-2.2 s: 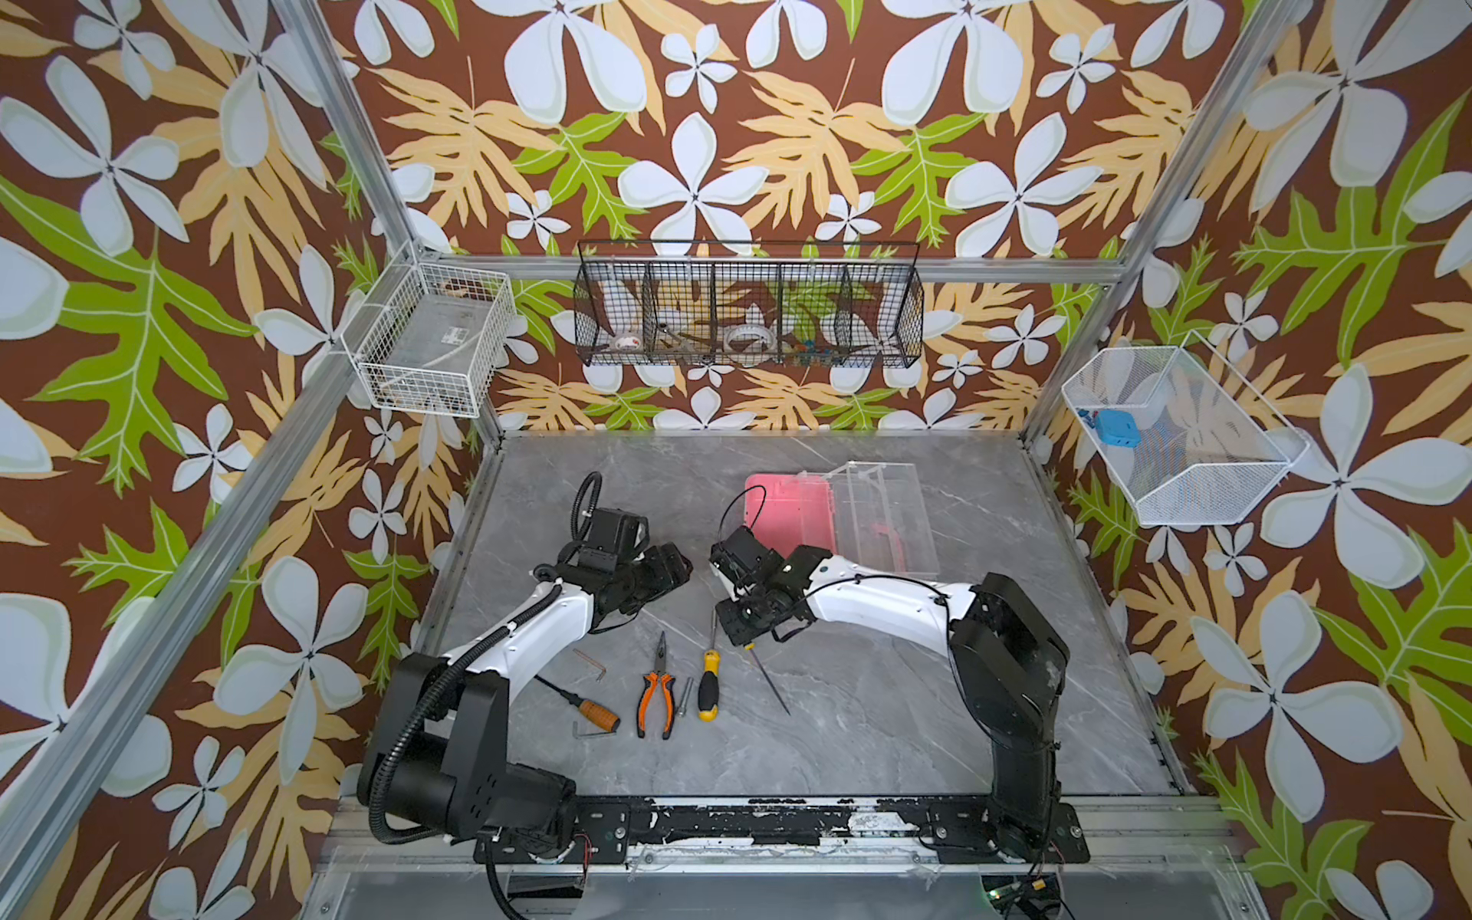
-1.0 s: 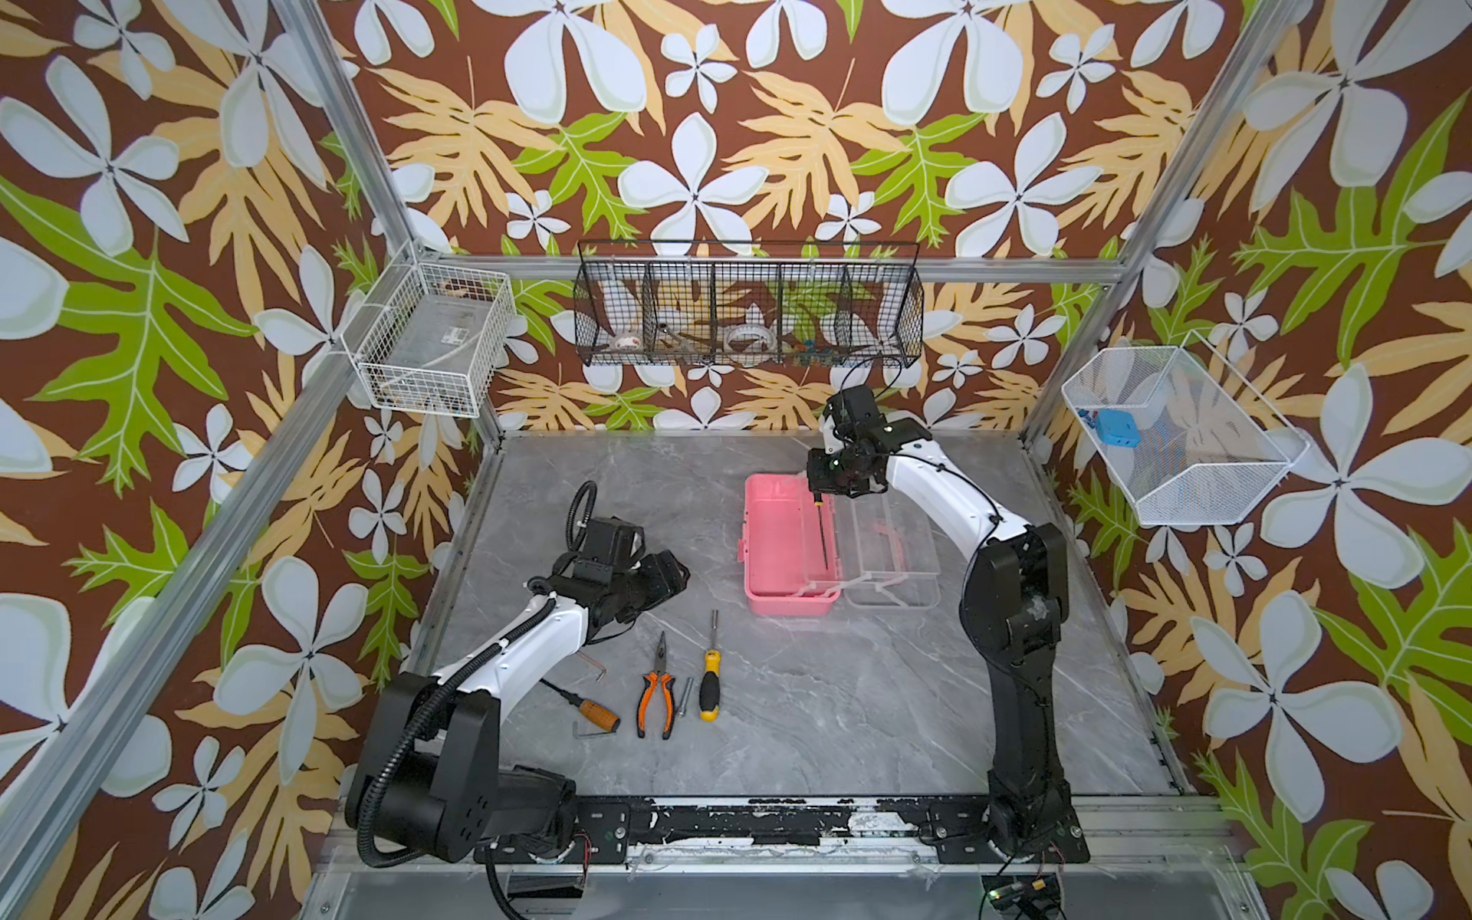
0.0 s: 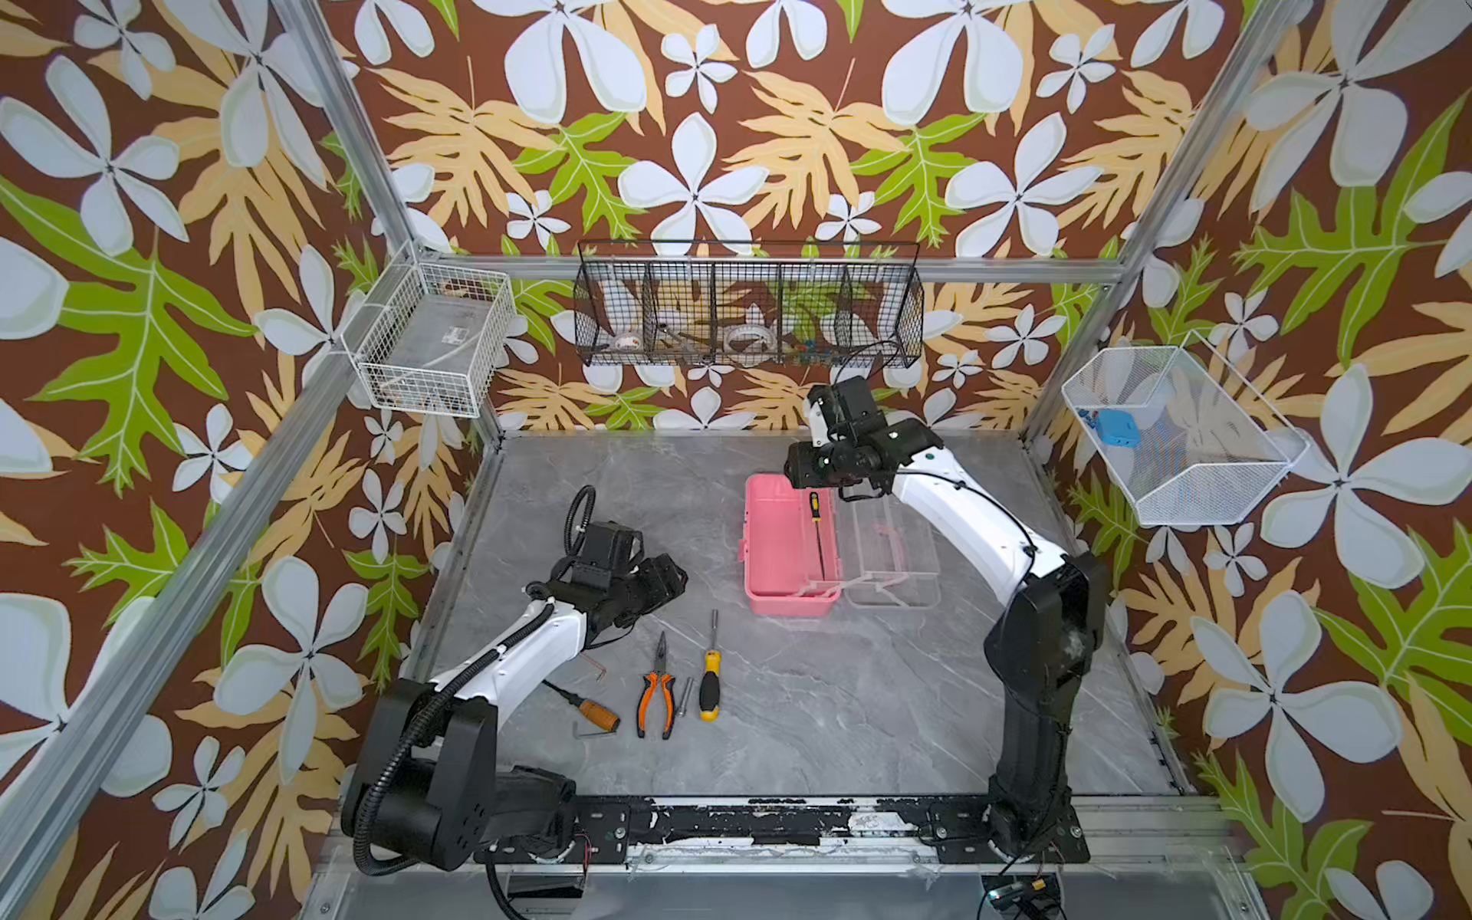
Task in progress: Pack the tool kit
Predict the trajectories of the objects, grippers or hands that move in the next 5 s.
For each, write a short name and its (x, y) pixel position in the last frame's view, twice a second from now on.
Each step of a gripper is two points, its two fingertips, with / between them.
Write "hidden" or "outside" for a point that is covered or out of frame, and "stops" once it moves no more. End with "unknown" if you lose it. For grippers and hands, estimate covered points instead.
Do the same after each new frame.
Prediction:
robot's left gripper: (651, 598)/(685, 576) (648, 591)/(681, 570) (650, 589)/(682, 568) (650, 598)/(683, 577) (653, 599)/(686, 578) (659, 600)/(689, 581) (637, 595)/(665, 572) (620, 589)/(646, 565) (624, 590)/(649, 566) (632, 598)/(658, 574) (646, 606)/(667, 588)
robot's right gripper: (783, 473)/(811, 471) (727, 668)/(753, 647) (699, 706)/(732, 678) (700, 691)/(723, 675) (725, 665)/(728, 663) (744, 645)/(746, 644) (693, 706)/(722, 669) (697, 719)/(718, 689) (716, 678)/(722, 671) (732, 643)/(732, 642) (734, 645)/(740, 637)

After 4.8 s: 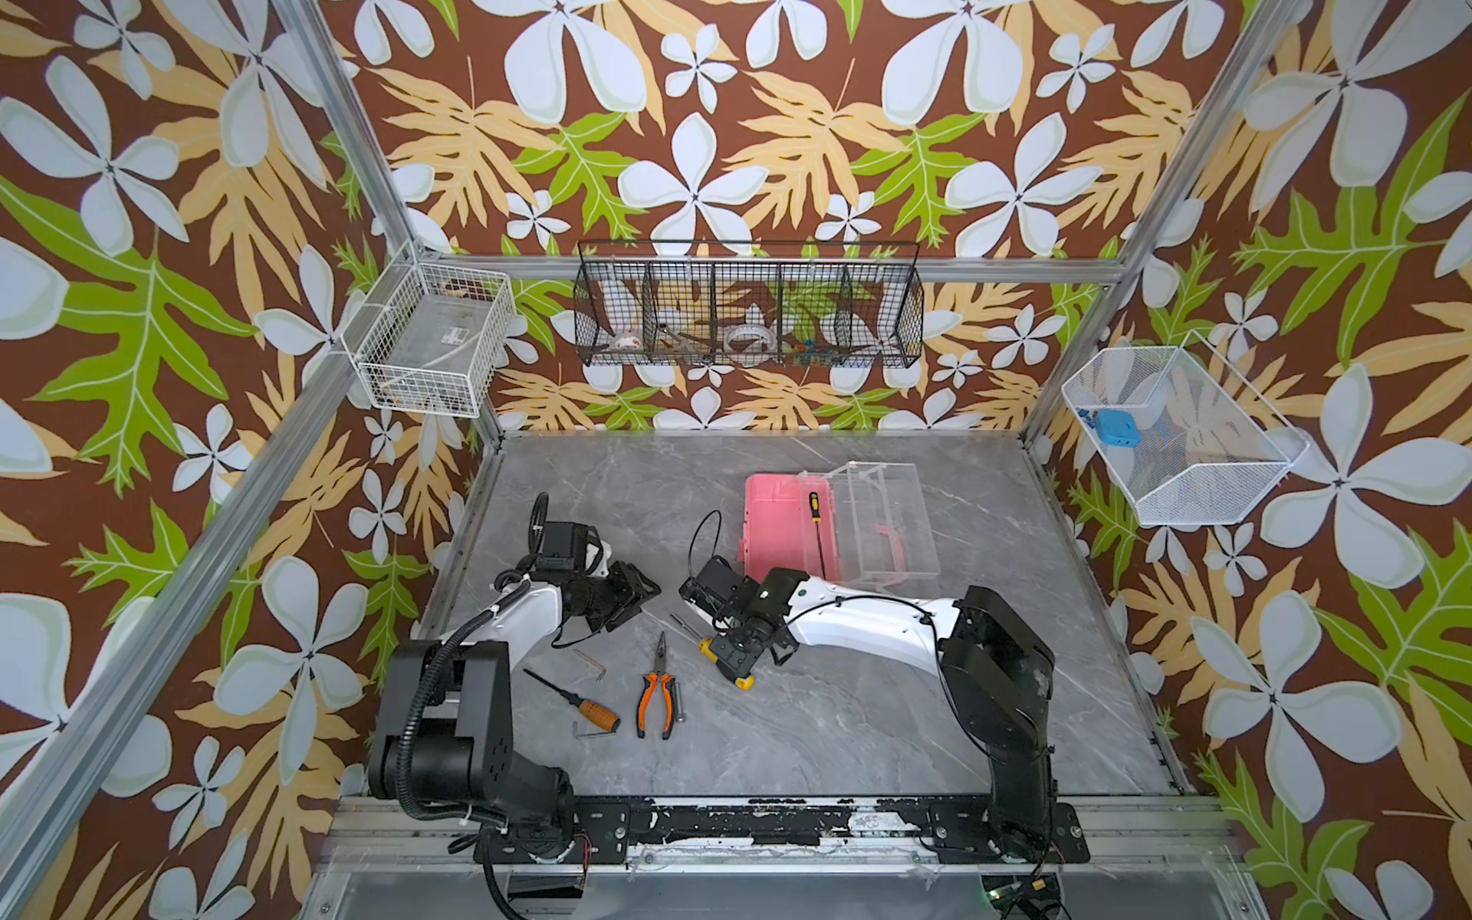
thick yellow and black screwdriver: (715, 658) (715, 659) (717, 659) (718, 659) (708, 659) (712, 641) (725, 616) (734, 586) (745, 567) stops
robot's left gripper: (641, 607)/(659, 589) (660, 609)/(684, 597) (672, 614)/(689, 609) (670, 628)/(689, 623) (691, 612)/(692, 612) (696, 603)/(699, 601) (708, 563)/(711, 561) (715, 528)/(718, 526) (728, 498)/(731, 496) (728, 505)/(731, 503) (724, 513)/(728, 511)
robot's right gripper: (736, 643)/(736, 642) (743, 649)/(750, 641) (755, 640)/(763, 632) (749, 637)/(763, 622) (755, 640)/(773, 618) (768, 629)/(790, 605) (763, 633)/(776, 611) (772, 599)/(794, 587) (761, 589)/(794, 577) (721, 572)/(745, 565) (725, 572)/(729, 571)

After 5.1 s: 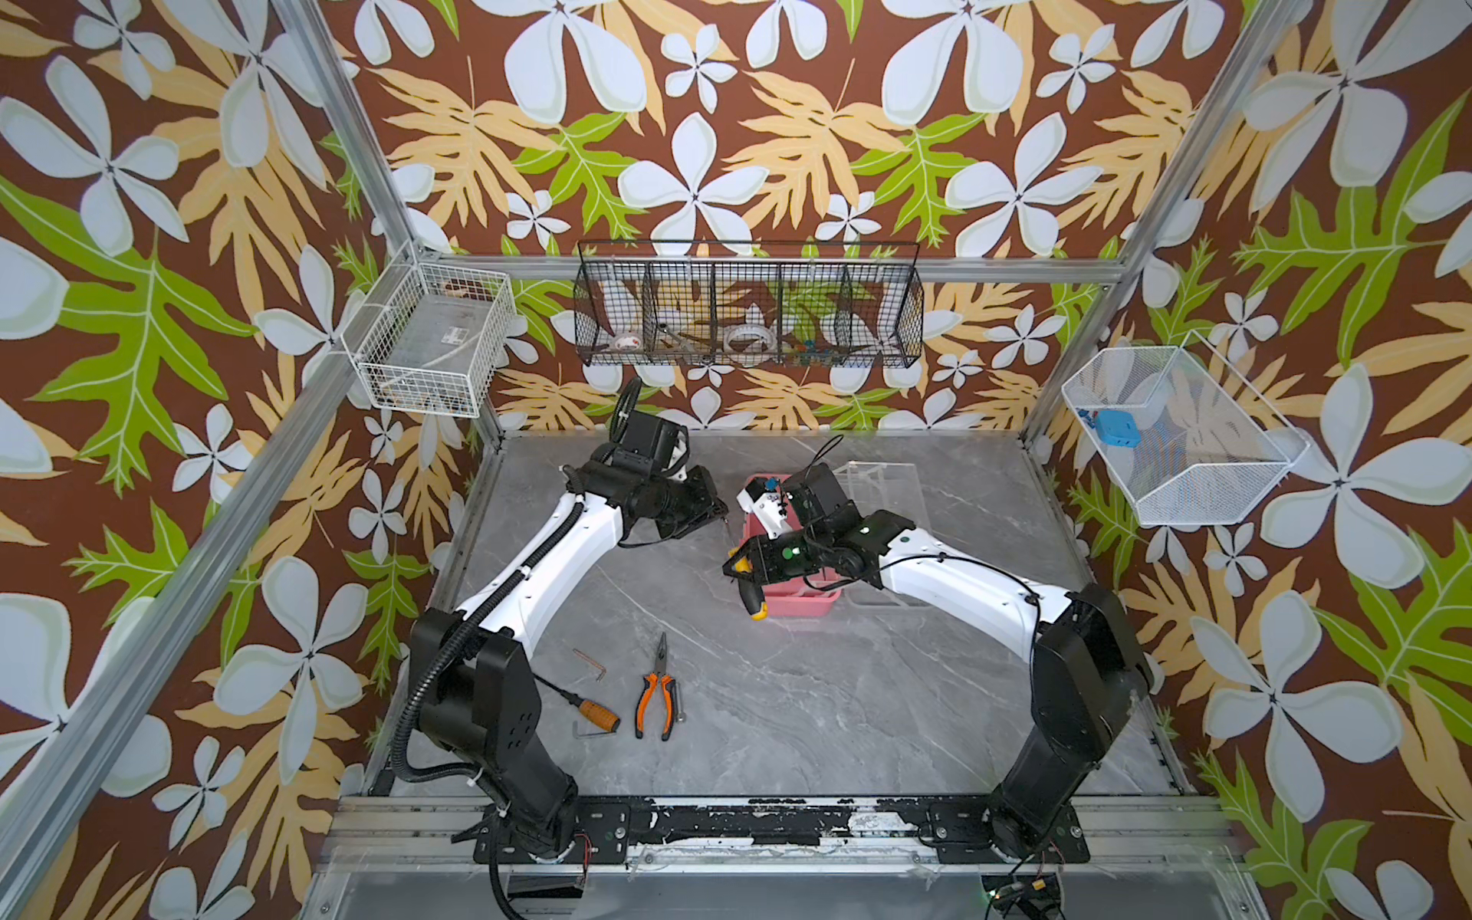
robot's left gripper: (725, 512)/(728, 510) (730, 513)/(733, 510) (723, 551)/(727, 548) (713, 568)/(728, 557) (687, 523)/(705, 506) (643, 535)/(668, 508) (654, 571)/(677, 549) (665, 570)/(668, 566) (656, 572)/(665, 560) (655, 562)/(658, 558) (658, 543)/(662, 535)
robot's right gripper: (725, 571)/(731, 570) (730, 571)/(736, 570) (724, 602)/(731, 601) (713, 613)/(720, 612) (715, 579)/(722, 576) (714, 592)/(720, 583) (712, 583)/(715, 574) (702, 596)/(705, 586) (702, 597)/(705, 587) (701, 596)/(705, 587) (694, 588)/(699, 580)

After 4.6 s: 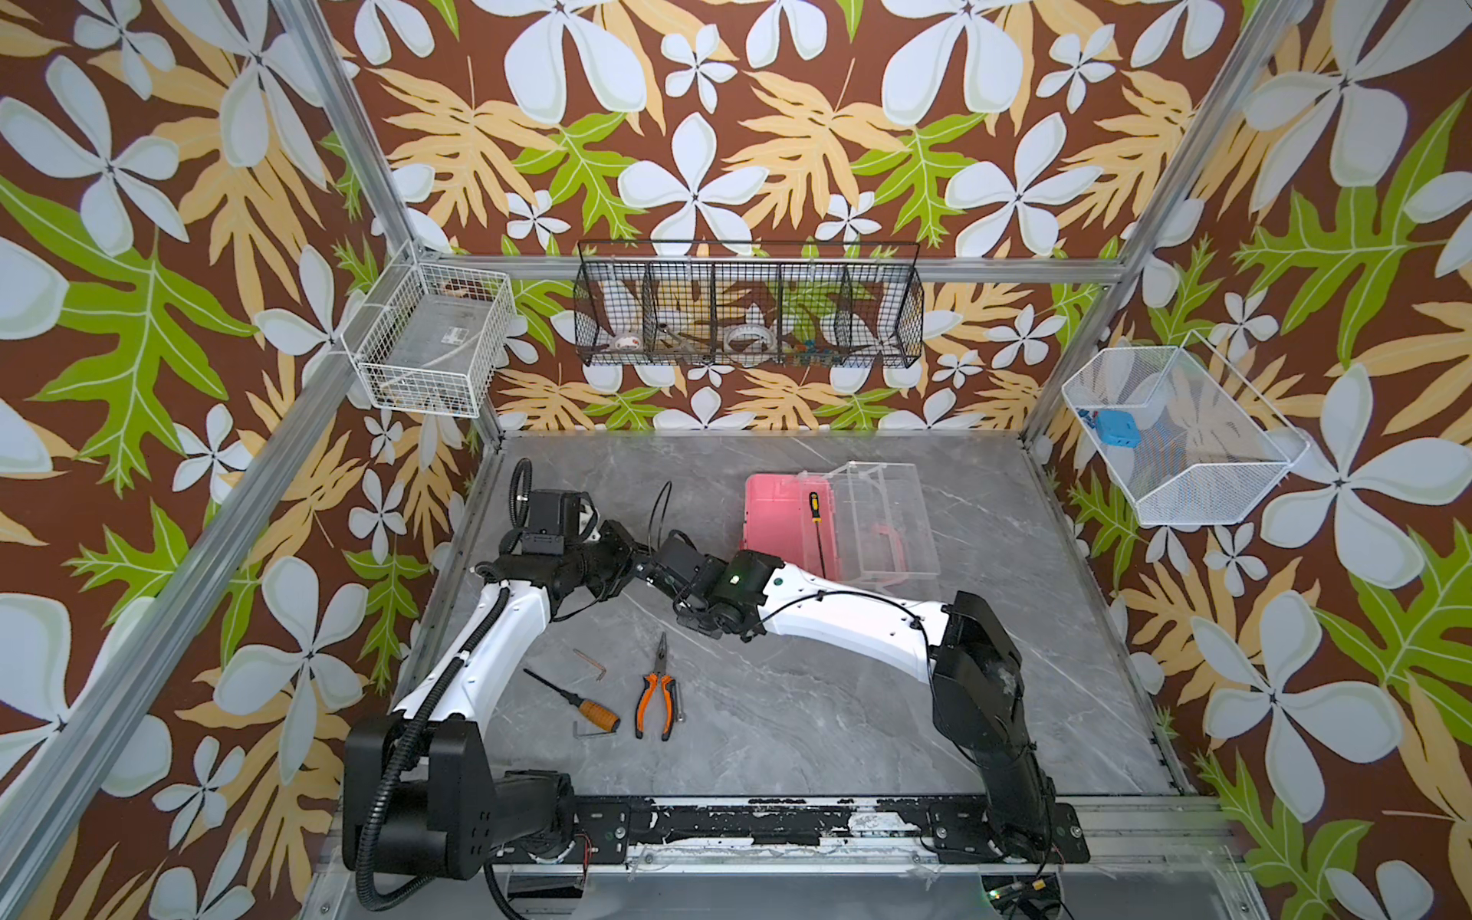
thick yellow and black screwdriver: hidden hidden hidden hidden (719, 606) (731, 658) (738, 659) (738, 662) (732, 662) (734, 660) (734, 634)
robot's left gripper: (656, 557)/(658, 553) (658, 542)/(663, 532) (664, 542)/(666, 538) (670, 530)/(672, 526) (670, 556)/(675, 547) (653, 570)/(659, 559) (654, 583)/(660, 572) (657, 600)/(662, 588) (686, 583)/(687, 582) (701, 614)/(702, 613) (708, 632)/(709, 631)
robot's right gripper: (701, 594)/(705, 584) (694, 588)/(699, 579) (704, 589)/(709, 581) (704, 582)/(710, 574) (703, 604)/(709, 595) (719, 666)/(723, 656) (733, 663)/(737, 653) (735, 675)/(743, 651) (735, 659)/(736, 659) (762, 704)/(762, 704) (750, 645)/(750, 644)

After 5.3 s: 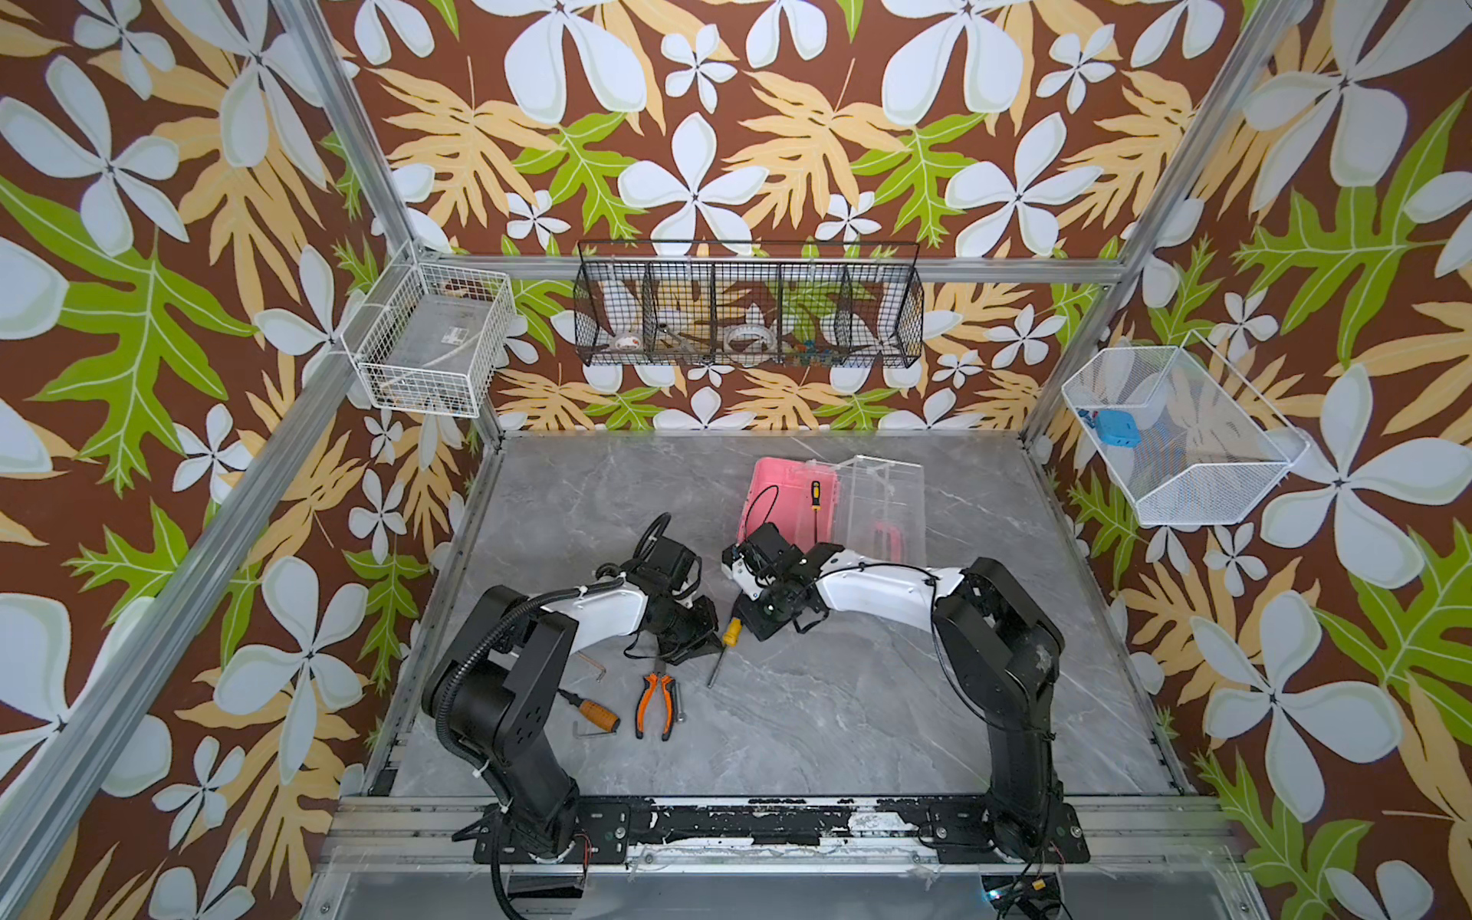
thick yellow and black screwdriver: (734, 630) (740, 635) (739, 637) (742, 635) (743, 631) (743, 622) (739, 599) (789, 523) (821, 510) (831, 518) (834, 520)
robot's left gripper: (721, 649)/(722, 648) (748, 657)/(749, 657) (729, 652)/(729, 652) (683, 628)/(684, 627) (678, 626)/(680, 624) (683, 635)/(698, 616) (698, 608)/(712, 578) stops
robot's right gripper: (750, 624)/(754, 621) (741, 630)/(758, 621) (720, 618)/(747, 601) (727, 641)/(743, 627) (725, 631)/(730, 627) (735, 619)/(739, 617) (725, 601)/(729, 599) (780, 518)/(784, 517) (819, 486)/(824, 487) (826, 507)/(839, 509) (819, 485)/(841, 488)

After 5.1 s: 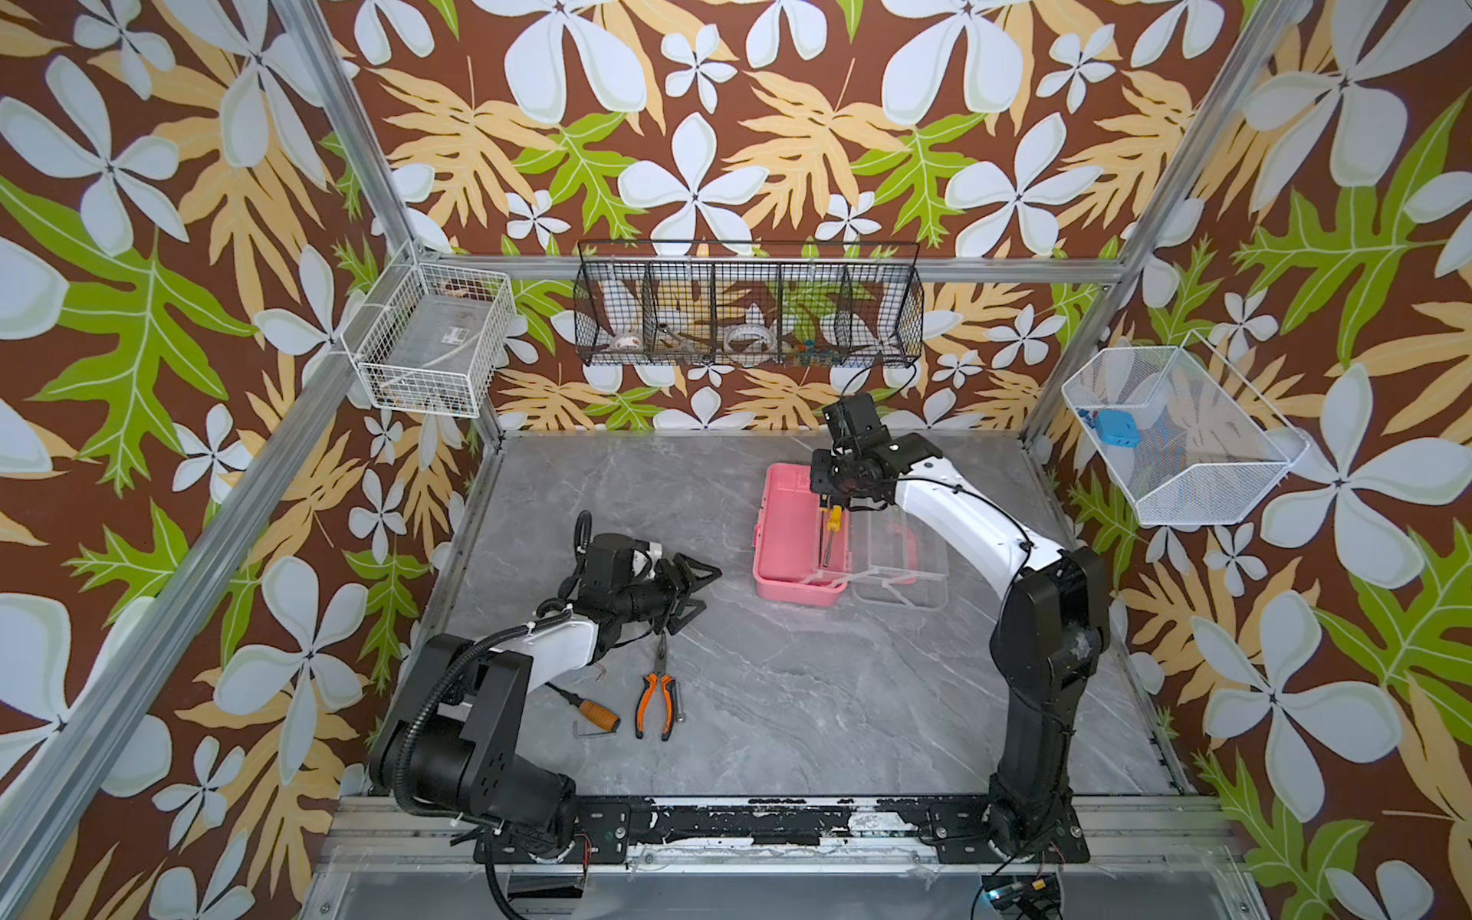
orange-handled pliers: (658, 690) (658, 690) (658, 690) (654, 688) (656, 655) (652, 595) (644, 567) (644, 570) (649, 550) (690, 495) (752, 493)
small metal hex key: (681, 701) (681, 701) (681, 701) (686, 700) (709, 678) (732, 653) (736, 646) hidden hidden hidden hidden
robot's left gripper: (705, 602)/(718, 572) (638, 627)/(663, 613) (628, 691)/(651, 684) (638, 705)/(654, 699) (645, 697)/(653, 694) (649, 600)/(657, 598) (642, 577)/(650, 574) (642, 580)/(650, 577) (647, 557)/(654, 554) (690, 502)/(697, 500) (770, 483)/(777, 484)
robot's right gripper: (813, 476)/(836, 478) (738, 582)/(758, 571) (732, 595)/(751, 584) (738, 605)/(758, 594) (752, 608)/(772, 597) (754, 631)/(780, 611) (727, 639)/(750, 610) (730, 644)/(740, 629) (737, 634)/(737, 634) (778, 648)/(779, 648) (838, 658)/(839, 658)

